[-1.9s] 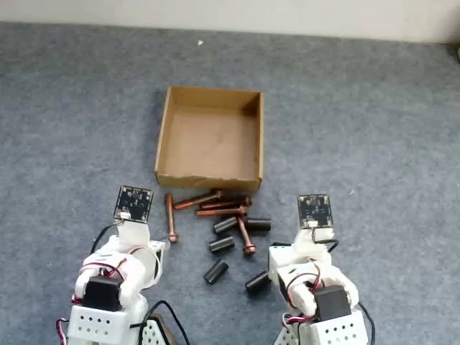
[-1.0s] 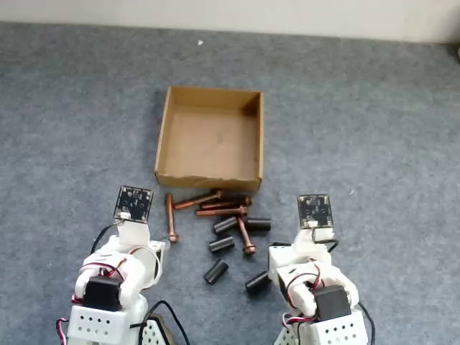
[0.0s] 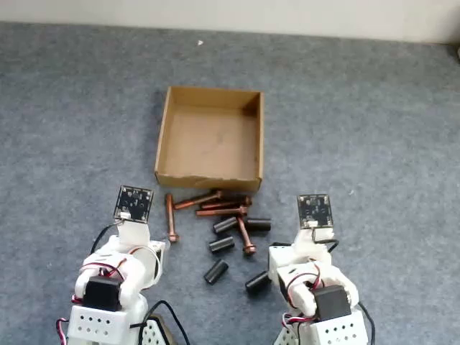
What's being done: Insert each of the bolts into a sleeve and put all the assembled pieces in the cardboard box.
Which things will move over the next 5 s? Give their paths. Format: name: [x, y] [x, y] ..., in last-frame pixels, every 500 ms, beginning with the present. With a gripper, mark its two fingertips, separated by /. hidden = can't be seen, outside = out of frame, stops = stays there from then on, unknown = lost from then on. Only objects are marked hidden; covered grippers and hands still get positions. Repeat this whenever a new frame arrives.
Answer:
black sleeve: [258, 224] [258, 224] [258, 224] hidden hidden hidden hidden hidden hidden hidden [284, 219]
left gripper: [142, 244]/[148, 245] [139, 243]/[144, 243] [115, 239]/[121, 239] [109, 238]/[115, 238] [109, 238]/[115, 237] [109, 237]/[114, 237] [109, 237]/[114, 236] [109, 237]/[114, 236] [109, 237]/[114, 236] [101, 217]/[121, 219] [113, 207]/[139, 213]
right gripper: [298, 251]/[304, 250] [277, 254]/[296, 242] [275, 235]/[296, 220] [267, 231]/[286, 215] [255, 232]/[271, 214] [243, 233]/[257, 214] [249, 234]/[260, 216] [254, 232]/[262, 217] [259, 231]/[265, 218] [268, 229]/[276, 217] [280, 223]/[291, 214]

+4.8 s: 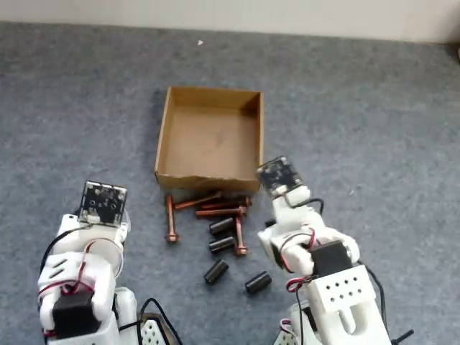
black sleeve: [277, 223] [295, 213] [313, 205] [327, 202] [331, 200] [331, 200] [331, 200] [331, 200] [331, 201] [331, 203] [331, 206]
left gripper: [97, 205]/[125, 209] [137, 210]/[160, 219] [174, 211]/[193, 225] [202, 200]/[217, 221] [219, 200]/[230, 221] [223, 203]/[231, 220] [226, 206]/[231, 217] [226, 205]/[229, 213] [224, 199]/[228, 207] [221, 191]/[226, 198] [218, 183]/[224, 189]
right gripper: [274, 229]/[283, 217] [289, 215]/[302, 210] [305, 203]/[320, 204] [320, 198]/[335, 202] [324, 196]/[339, 201] [324, 196]/[339, 201] [324, 196]/[339, 201] [324, 196]/[339, 201] [324, 197]/[339, 202] [324, 200]/[339, 204] [323, 203]/[339, 206]

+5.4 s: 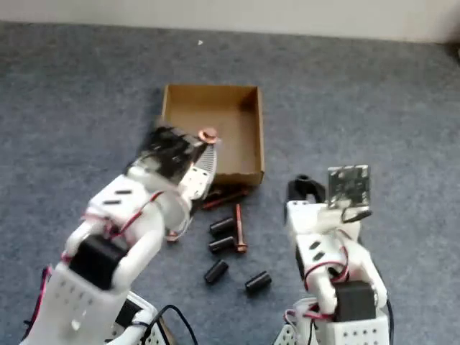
black sleeve: [303, 185] [237, 191] [224, 188] [224, 190] [224, 190] [229, 188] [244, 185] [250, 194] [251, 192] [239, 146] [240, 145]
copper bolt: [207, 149] [181, 152] [198, 147] [215, 156] [220, 165] [227, 176] [244, 185] [250, 192] [251, 191] [239, 145] [239, 143]
left gripper: [202, 140]/[213, 144] [170, 142]/[185, 144] [186, 138]/[201, 140] [204, 147]/[219, 149] [210, 155]/[224, 158] [213, 165]/[230, 169] [201, 170]/[232, 180] [121, 177]/[150, 176] [102, 208]/[120, 208] [107, 208]/[119, 208] [107, 208]/[119, 208]
right gripper: [292, 183]/[311, 182] [226, 194]/[245, 184] [213, 190]/[233, 178] [213, 193]/[231, 180] [214, 192]/[232, 180] [219, 190]/[238, 178] [234, 185]/[253, 174] [240, 190]/[260, 183] [241, 191]/[259, 184] [230, 148]/[247, 141] [232, 147]/[248, 141]

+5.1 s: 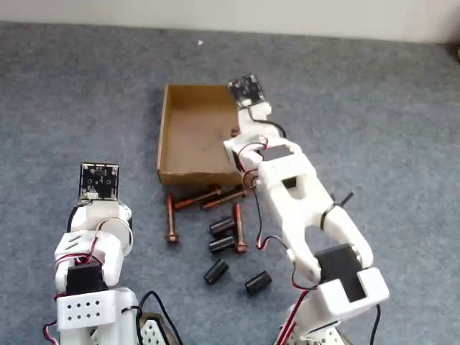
black sleeve: [240, 144] hidden hidden hidden [247, 158] stops
copper bolt: [239, 142] hidden hidden hidden [246, 155] stops
black sleeve: [222, 226] [222, 226] [222, 226] [222, 226] hidden hidden hidden hidden [281, 188] [314, 177] [337, 172]
left gripper: [107, 208]/[119, 208] [107, 208]/[119, 208] [105, 208]/[117, 208] [96, 209]/[108, 208] [96, 209]/[108, 208] [96, 209]/[108, 208] [96, 209]/[108, 208] [96, 209]/[108, 208] [99, 205]/[113, 206] [125, 190]/[146, 196] [194, 189]/[208, 205]
right gripper: [233, 147]/[248, 141] [230, 149]/[252, 140] [225, 171]/[245, 157] [220, 222]/[228, 203] [221, 233]/[226, 215] [222, 233]/[225, 218] [223, 229]/[227, 216] [232, 202]/[242, 191] [274, 191]/[288, 185] [305, 176]/[322, 179] [328, 170]/[346, 176]

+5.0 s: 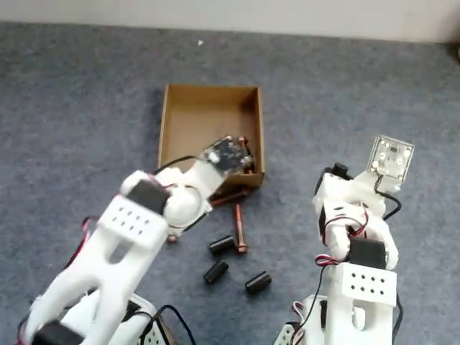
black sleeve: [337, 172] [337, 172] [337, 172] [337, 172] [337, 172] [329, 172] [299, 176] [270, 180] [235, 201] [231, 197] [231, 193]
copper bolt: [226, 198] [226, 198] hidden hidden hidden hidden hidden [202, 159] [203, 158] [215, 165] [220, 160]
left gripper: [194, 189]/[208, 205] [218, 191]/[229, 207] [226, 190]/[234, 205] [229, 191]/[234, 200] [229, 189]/[233, 197] [221, 174]/[227, 181] [208, 159]/[217, 165] [197, 147]/[209, 151] [197, 147]/[211, 149] [208, 155]/[223, 157] [213, 150]/[227, 153]
right gripper: [328, 170]/[346, 176] [328, 170]/[346, 176] [328, 170]/[346, 176] [328, 170]/[346, 176] [328, 170]/[346, 176] [320, 169]/[339, 175] [289, 174]/[308, 175] [259, 180]/[278, 176] [224, 203]/[243, 193] [221, 199]/[238, 188] [220, 195]/[237, 183]

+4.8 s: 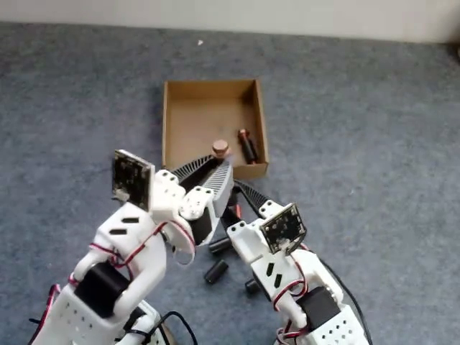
black sleeve: [231, 194] [231, 193] [231, 194] [232, 194] [237, 192] [245, 190] [254, 185] [259, 185] [260, 187] [264, 180] [246, 139]
copper bolt: [222, 165] [218, 152] [225, 160] [229, 166] [234, 177] [245, 189] [254, 184] [259, 184] [260, 187] [264, 180] [246, 138]
left gripper: [215, 155]/[229, 159] [209, 142]/[224, 144] [217, 149]/[232, 152] [221, 156]/[235, 159] [225, 165]/[241, 169] [222, 174]/[244, 183] [194, 172]/[218, 178] [172, 176]/[194, 179] [154, 183]/[170, 186] [140, 179]/[147, 180] [138, 178]/[145, 179]
right gripper: [221, 196]/[237, 183] [220, 195]/[237, 183] [221, 196]/[237, 183] [222, 196]/[239, 183] [228, 192]/[246, 181] [237, 188]/[256, 179] [244, 181]/[265, 174] [248, 180]/[270, 175] [250, 184]/[271, 179] [254, 175]/[275, 170] [235, 136]/[255, 132]

